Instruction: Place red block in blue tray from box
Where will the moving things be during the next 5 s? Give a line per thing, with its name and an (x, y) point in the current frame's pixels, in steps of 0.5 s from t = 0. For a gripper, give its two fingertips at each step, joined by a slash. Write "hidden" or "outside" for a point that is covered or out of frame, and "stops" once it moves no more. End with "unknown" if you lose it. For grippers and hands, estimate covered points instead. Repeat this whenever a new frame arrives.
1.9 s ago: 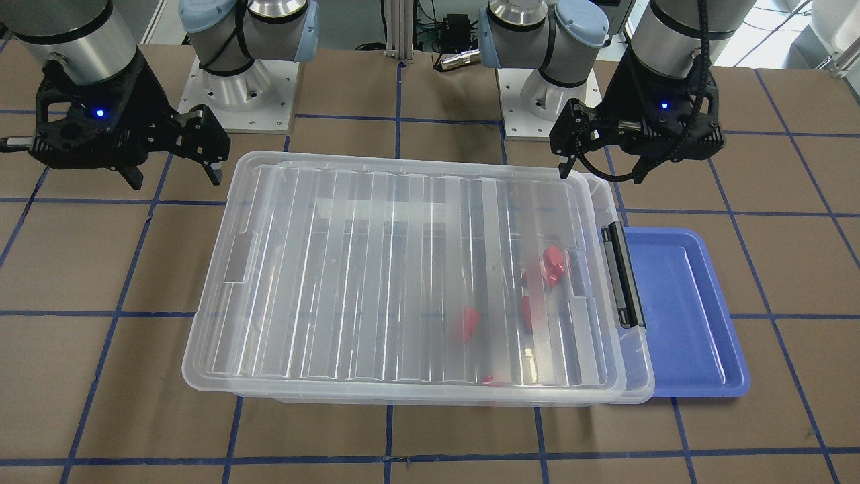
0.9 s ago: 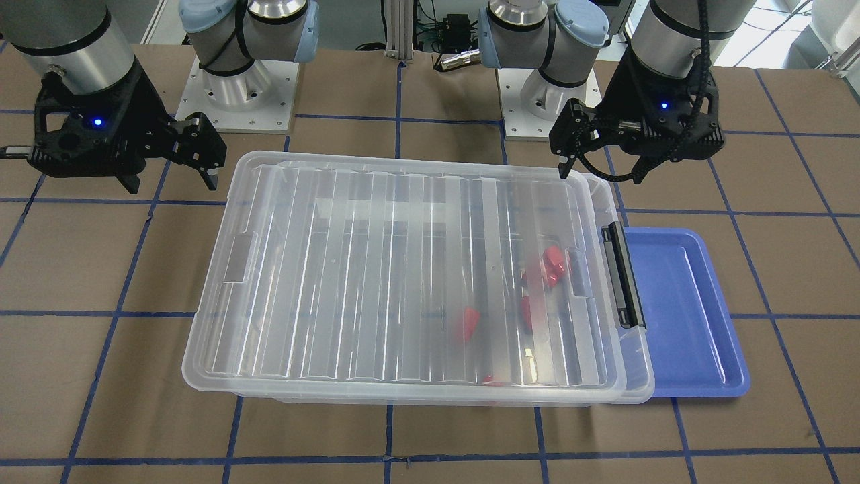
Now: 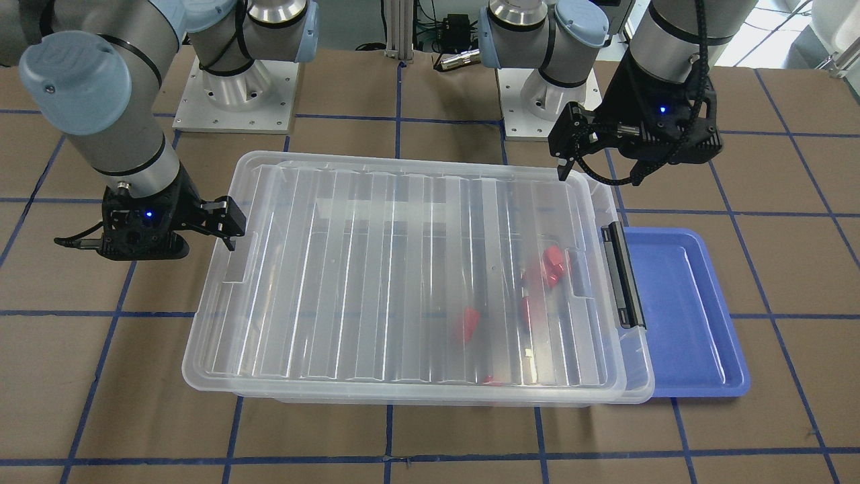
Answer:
clear plastic box lid: (408, 270) (404, 270) (400, 270) (393, 270) (361, 269) (331, 269) (308, 268) (293, 266) stops
robot's left gripper: (629, 181)/(563, 176) (629, 177)/(562, 173) (620, 185)/(555, 179) (617, 187)/(553, 182) (615, 187)/(553, 183) (611, 196)/(550, 192) (606, 218)/(546, 215) (595, 254)/(538, 249) (578, 270)/(526, 265) (566, 285)/(516, 279) (562, 294)/(513, 287)
robot's right gripper: (230, 244)/(168, 246) (231, 255)/(170, 257) (229, 259)/(168, 260) (213, 259)/(150, 258) (186, 259)/(122, 255) (149, 259)/(85, 251) (122, 257)/(58, 247) (104, 251)/(39, 240) (98, 245)/(32, 235) (92, 219)/(19, 211) (174, 180)/(100, 173)

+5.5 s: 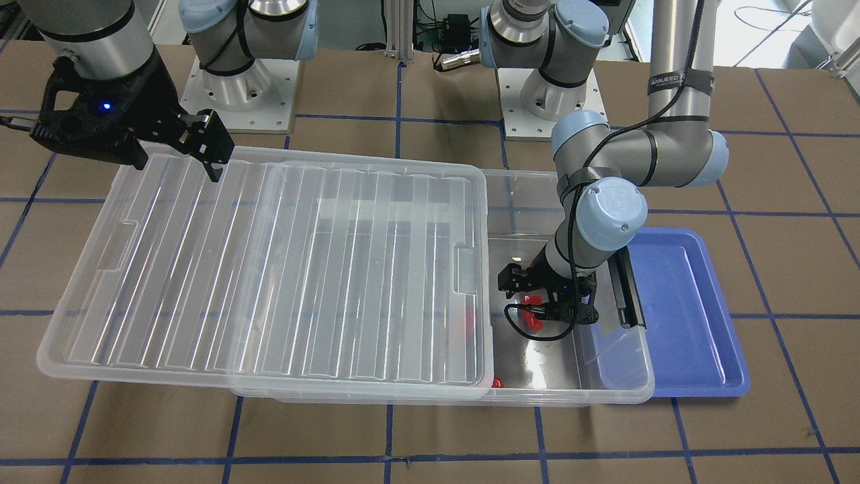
red block: (532, 312) (532, 312) (541, 306) (557, 294) (582, 285) (636, 285) (691, 285) (677, 296) (663, 303) (658, 303) (654, 304)
robot's left gripper: (556, 298)/(509, 294) (552, 307)/(508, 304) (537, 308)/(520, 308) (548, 297)/(529, 297) (586, 275)/(566, 275) (658, 260)/(639, 261) (696, 274)/(679, 275) (673, 291)/(657, 292) (669, 298)/(652, 299) (706, 280)/(659, 280) (699, 242)/(643, 243)
robot's right gripper: (214, 177)/(146, 165) (220, 179)/(152, 169) (222, 182)/(154, 172) (221, 184)/(153, 174) (220, 184)/(152, 174) (217, 185)/(149, 174) (208, 187)/(138, 178) (144, 189)/(72, 182) (46, 185)/outside (13, 185)/outside (36, 208)/outside

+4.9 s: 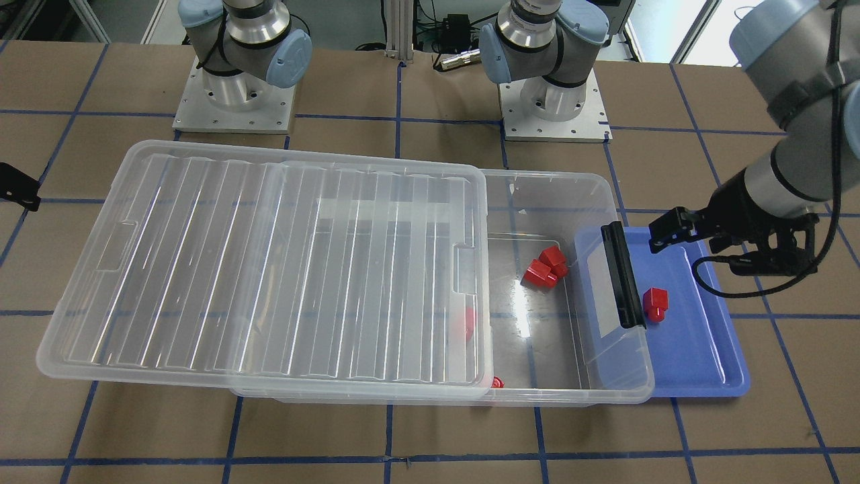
clear plastic box lid: (288, 265) (288, 265) (305, 266) (335, 268) (369, 270) (395, 270) (406, 271) (417, 272) stops
robot's left gripper: (706, 248)/(651, 248) (634, 200)/(572, 203) (614, 189)/(551, 191) (624, 194)/(561, 197) (623, 195)/(561, 198) (624, 198)/(562, 202) (627, 196)/(564, 200) (629, 197)/(566, 201) (631, 204)/(567, 208) stops
robot's right gripper: (33, 205)/outside (60, 226)/outside (91, 240)/(29, 235) (133, 248)/(70, 243) (177, 252)/(114, 246) (200, 250)/(137, 247) (215, 249)/(153, 248) (191, 246)/(123, 245) (189, 199)/(113, 199) (210, 185)/(134, 186) (212, 186)/(137, 187)

